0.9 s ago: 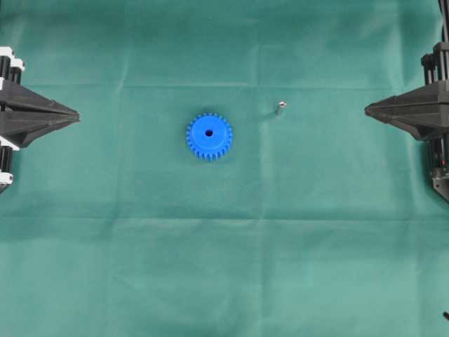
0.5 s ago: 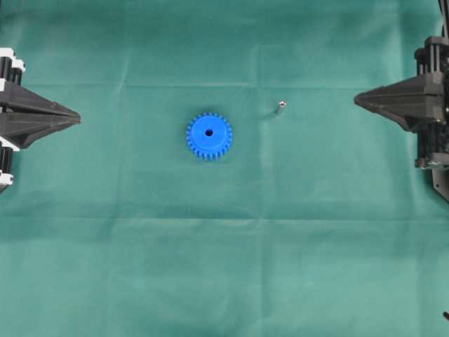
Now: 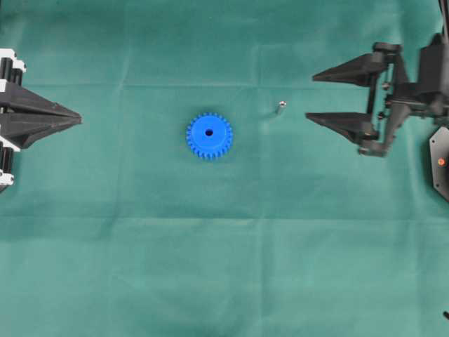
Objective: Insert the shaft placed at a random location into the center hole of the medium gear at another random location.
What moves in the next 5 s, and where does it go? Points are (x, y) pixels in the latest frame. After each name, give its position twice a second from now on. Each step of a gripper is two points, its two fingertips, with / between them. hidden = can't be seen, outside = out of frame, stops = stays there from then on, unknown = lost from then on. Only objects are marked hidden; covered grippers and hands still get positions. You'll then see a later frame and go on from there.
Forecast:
small metal shaft: (281, 108) (281, 108) (281, 108) (281, 108) (283, 104) (288, 96) (268, 102) (224, 113) (209, 119) (206, 123) (206, 125)
right gripper: (312, 78)/(305, 115) (288, 89)/(279, 121) (282, 91)/(276, 116) (278, 95)/(274, 110) (279, 94)/(276, 103) (284, 86)/(282, 95) (263, 91)/(261, 100) (218, 103)/(217, 113) (202, 109)/(201, 119) (200, 113)/(199, 123) (200, 115)/(198, 124)

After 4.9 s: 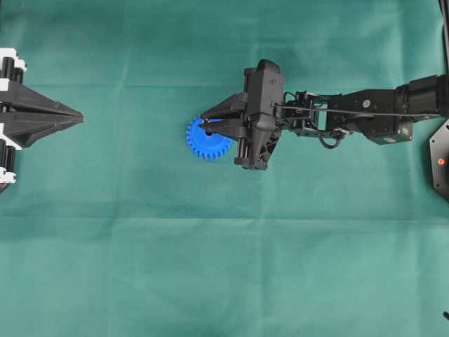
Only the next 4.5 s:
right gripper: (201, 116)/(199, 125) (199, 110)/(198, 119) (199, 115)/(198, 124) (199, 120)/(198, 130) (203, 117)/(201, 127) (200, 116)/(198, 125) (201, 120)/(199, 129) (202, 122)/(200, 132) (204, 121)/(201, 136) (206, 111)/(200, 144)

